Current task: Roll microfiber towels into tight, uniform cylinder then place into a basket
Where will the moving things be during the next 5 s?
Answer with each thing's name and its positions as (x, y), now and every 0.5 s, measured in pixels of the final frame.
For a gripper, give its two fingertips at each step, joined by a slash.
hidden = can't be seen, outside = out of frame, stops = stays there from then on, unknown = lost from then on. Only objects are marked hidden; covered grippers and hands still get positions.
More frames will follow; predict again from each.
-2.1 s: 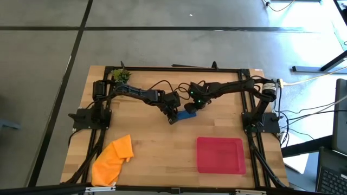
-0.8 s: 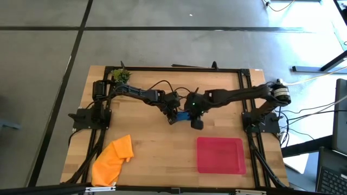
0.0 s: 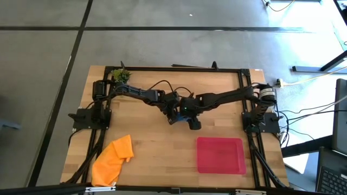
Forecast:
rolled blue towel: (184, 115) (184, 115) (184, 116) (183, 116) (183, 116) (184, 115) (187, 114) (198, 118) (209, 130) (211, 136) (213, 142)
robot's left gripper: (174, 117)/(174, 117) (173, 118)/(173, 118) (173, 119)/(173, 119) (173, 118)/(173, 119) (171, 117)/(172, 119) (164, 105)/(165, 108) (157, 95)/(159, 98) (156, 102)/(157, 105) (157, 112)/(158, 116) (157, 115)/(157, 119) (157, 117)/(157, 121)
robot's right gripper: (187, 121)/(185, 113) (186, 122)/(184, 114) (184, 120)/(183, 116) (183, 118)/(182, 117) (182, 119)/(182, 118) (182, 120)/(182, 119) (187, 116)/(187, 115) (200, 119)/(200, 118) (213, 133)/(213, 132) (214, 139)/(213, 138) (217, 145)/(216, 144)

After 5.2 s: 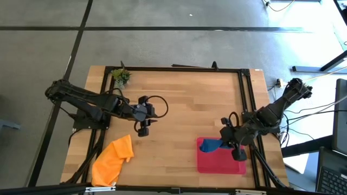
rolled blue towel: (214, 145) (214, 145) (213, 148) (214, 152) (212, 147) stops
robot's right gripper: (218, 147)/(217, 146) (218, 147)/(217, 145) (218, 150)/(218, 149) (218, 153)/(218, 152) (214, 148)/(214, 147) (212, 146)/(212, 145) (212, 150)/(213, 143) stops

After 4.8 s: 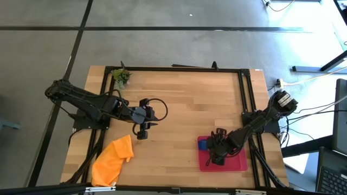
robot's left gripper: (157, 120)/(157, 124) (157, 120)/(157, 124) (157, 120)/(157, 124) (157, 120)/(157, 124) (154, 122)/(154, 126) (135, 137)/(137, 139) (131, 149)/(134, 151) (133, 155)/(135, 157) (132, 154)/(135, 157) (126, 152)/(129, 154) (124, 149)/(127, 152)
robot's right gripper: (212, 151)/(213, 143) (211, 152)/(213, 144) (209, 146)/(211, 138) (209, 143)/(211, 135) (207, 141)/(210, 133) (202, 134)/(206, 126) (185, 131)/(187, 123) (181, 126)/(182, 118) stops

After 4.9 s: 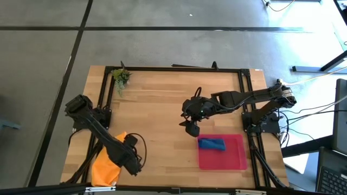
robot's left gripper: (124, 150)/(127, 152) (129, 149)/(132, 152) (127, 149)/(130, 151) (127, 152)/(130, 154) (126, 151)/(129, 153) (122, 151)/(124, 153) (123, 152)/(123, 152) (122, 153)/(123, 154) (121, 152)/(122, 154) (118, 151)/(120, 154) (120, 147)/(121, 150)

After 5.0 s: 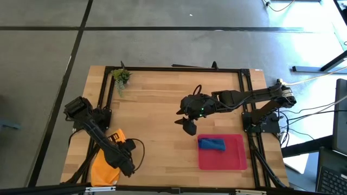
orange towel: (110, 159) (110, 159) (110, 158) (110, 158) (110, 158) (110, 158) (110, 158) (110, 158) (110, 158) (119, 154) (133, 146)
robot's left gripper: (120, 147)/(121, 150) (121, 147)/(121, 147) (135, 137)/(135, 137) (135, 139)/(135, 139) (130, 143)/(131, 144) (128, 139)/(130, 141) (127, 142)/(129, 144) (125, 144)/(127, 146) (125, 145)/(126, 147) (125, 146)/(125, 146) (143, 132)/(143, 132)
robot's right gripper: (175, 123)/(176, 114) (175, 123)/(176, 114) (180, 118)/(181, 109) stops

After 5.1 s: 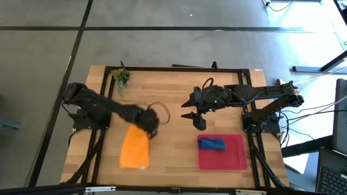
orange towel: (136, 145) (160, 114) (161, 113) (162, 112) stops
robot's left gripper: (150, 126)/(150, 126) (164, 97)/(164, 97) (164, 94)/(164, 95) (163, 89)/(165, 90) (168, 98)/(169, 100) (161, 113)/(162, 115) (151, 115)/(152, 118) (149, 113)/(150, 116) stops
robot's right gripper: (181, 117)/(181, 107) (182, 117)/(182, 108) (182, 117)/(182, 107) (182, 114)/(183, 105) (186, 115)/(186, 106) (188, 117)/(190, 109) (177, 124)/(182, 118) (173, 132)/(178, 127) (174, 131)/(175, 129) (174, 125)/(175, 125) (159, 119)/(159, 118)

